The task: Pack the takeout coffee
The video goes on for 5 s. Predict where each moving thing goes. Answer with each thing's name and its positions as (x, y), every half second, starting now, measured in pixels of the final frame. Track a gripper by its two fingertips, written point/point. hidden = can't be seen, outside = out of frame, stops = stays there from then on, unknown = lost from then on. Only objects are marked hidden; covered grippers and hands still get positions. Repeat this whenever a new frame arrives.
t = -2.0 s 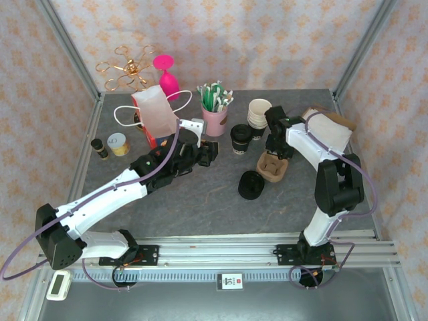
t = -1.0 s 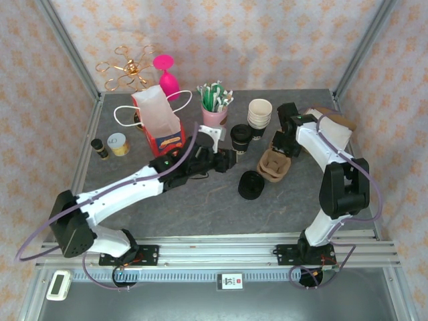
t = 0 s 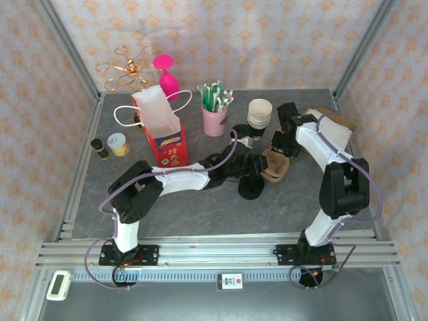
brown pulp cup carrier: (280, 154) (280, 154) (280, 153) (280, 153) (281, 152) (282, 150) (283, 149) (283, 149) (282, 150) (282, 150) (283, 144)
robot's left gripper: (259, 163)/(267, 162) (258, 162)/(266, 159) (257, 161)/(265, 158) (258, 160)/(266, 158) (258, 163)/(266, 160) (258, 160)/(267, 157) (253, 145)/(263, 143) (247, 146)/(257, 144) (246, 145)/(256, 143) (245, 146)/(255, 144) (229, 138)/(241, 137)
robot's right gripper: (277, 151)/(283, 153) (277, 151)/(282, 153) (277, 151)/(282, 152) (277, 150)/(282, 152) (278, 150)/(282, 152) (281, 149)/(286, 151) (285, 146)/(289, 148) (281, 150)/(286, 151) (279, 150)/(286, 151) (280, 150)/(286, 151) (284, 142)/(291, 143)

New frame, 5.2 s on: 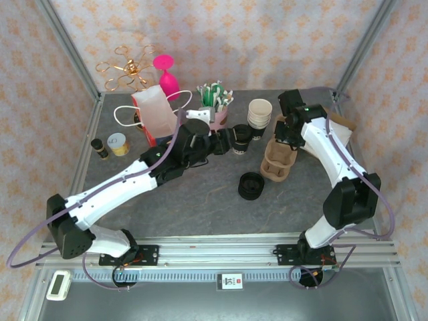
red paper takeout bag: (163, 131) (163, 131) (163, 131) (163, 131) (166, 133) (171, 138) (180, 143) (192, 145) (199, 147) (203, 150) (203, 151)
brown pulp cup carrier: (284, 141) (274, 138) (262, 139) (254, 139) (248, 138) (241, 137) (233, 131) (221, 123) (209, 124) (208, 130) (209, 137)
robot's left gripper: (219, 133)/(232, 132) (169, 122)/(186, 118) (125, 118)/(143, 111) (133, 123)/(148, 118) (141, 123)/(146, 122) (148, 125)/(148, 125) (166, 130)/(167, 130) (176, 133)/(176, 132) (180, 132)/(180, 132) (187, 140)/(187, 140) (187, 139)/(187, 139)
robot's right gripper: (282, 140)/(289, 141) (272, 137)/(279, 138) (257, 140)/(264, 141) (252, 139)/(258, 140) (246, 138)/(253, 139) (240, 138)/(246, 139) (233, 133)/(238, 133) (219, 124)/(225, 125) (209, 124)/(214, 126) (208, 129)/(213, 131) (214, 135)/(218, 136)

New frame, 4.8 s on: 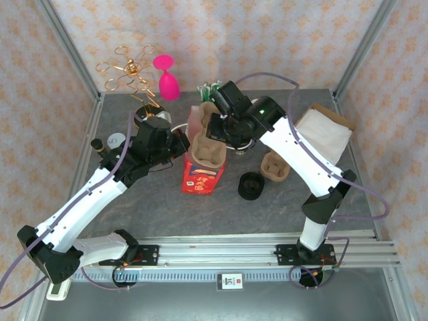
red paper takeout bag: (203, 150) (203, 151) (199, 152) (198, 153) stops
brown pulp cup carrier: (209, 135) (209, 140) (204, 146) (201, 150) (198, 154) (198, 156) (199, 157) (199, 157) (198, 159) stops
robot's left gripper: (186, 140)/(186, 140) (190, 139)/(190, 139) (191, 142)/(191, 141) (185, 139)/(185, 139) (179, 143)/(179, 143) (178, 146)/(179, 145) (172, 147)/(178, 142) (172, 149)/(179, 144) (177, 145)/(178, 145) stops
robot's right gripper: (211, 134)/(216, 135) (209, 137)/(214, 139) (208, 140)/(212, 141) (201, 146)/(205, 147) (199, 147)/(205, 147) (196, 151)/(203, 151) (194, 150)/(203, 151) (193, 150)/(203, 151) (192, 148)/(203, 149) (192, 151)/(203, 152) (193, 154)/(204, 154)

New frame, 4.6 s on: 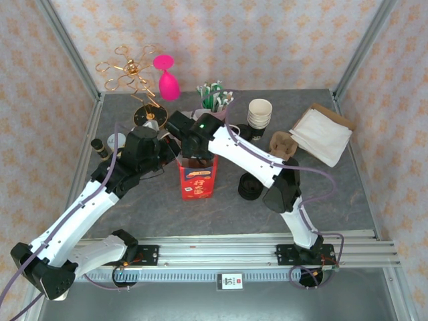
robot's right gripper: (192, 152)/(203, 153) (195, 154)/(205, 154) (196, 154)/(206, 154) (195, 150)/(206, 150) (192, 155)/(203, 156) (200, 159)/(210, 158) (194, 153)/(203, 153) (201, 160)/(210, 160) (194, 156)/(205, 155) (197, 162)/(208, 161) (191, 157)/(207, 156)

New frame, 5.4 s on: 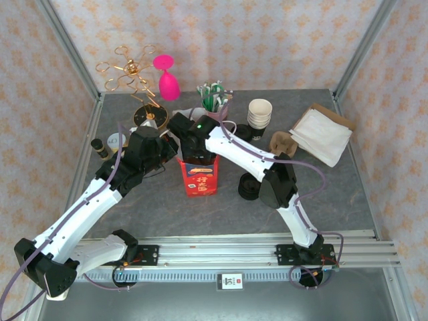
robot's left gripper: (174, 143)/(174, 143) (175, 142)/(175, 142) (175, 143)/(175, 142) (174, 142)/(175, 142) (173, 142)/(173, 142) (168, 137)/(173, 134) (163, 129)/(171, 125) (167, 131)/(177, 128) (176, 132)/(181, 131) (175, 130)/(176, 130) (170, 130)/(170, 130)
robot's right gripper: (188, 154)/(207, 153) (187, 152)/(206, 151) (190, 151)/(200, 150) (189, 148)/(198, 148) (184, 138)/(194, 138) (185, 128)/(195, 129) (213, 105)/(225, 107) (252, 114)/(266, 118) (239, 128)/(256, 130) (234, 129)/(253, 130) (233, 130)/(253, 131)

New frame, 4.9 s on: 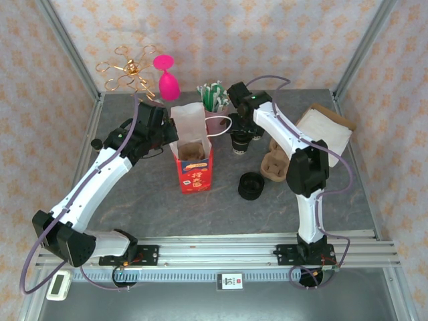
red paper takeout bag: (193, 148) (192, 148) (191, 148) (190, 148) (190, 148) (190, 148) (186, 147) stops
brown pulp cup carrier: (193, 159) (192, 159) (192, 159) (191, 159) (191, 159) (191, 159) (187, 158) stops
black lidded coffee cup: (241, 138) (241, 138) (241, 138) (241, 139) (242, 141) (242, 143) (242, 142) (240, 141) (237, 141) (233, 141) (227, 134)
robot's left gripper: (171, 130)/(171, 130) (168, 130)/(169, 130) (168, 130)/(168, 130) (168, 130)/(168, 130) (168, 130)/(168, 130) (167, 131)/(169, 130) (163, 129)/(163, 129) (161, 126)/(161, 126) (162, 127)/(163, 127) stops
robot's right gripper: (233, 130)/(253, 131) (233, 133)/(252, 133) (233, 132)/(251, 132) (234, 132)/(250, 132) (234, 134)/(250, 134) (236, 136)/(252, 136) (235, 135)/(252, 134) (235, 133)/(252, 133) (233, 134)/(251, 134) (230, 134)/(248, 134) (225, 125)/(244, 126)

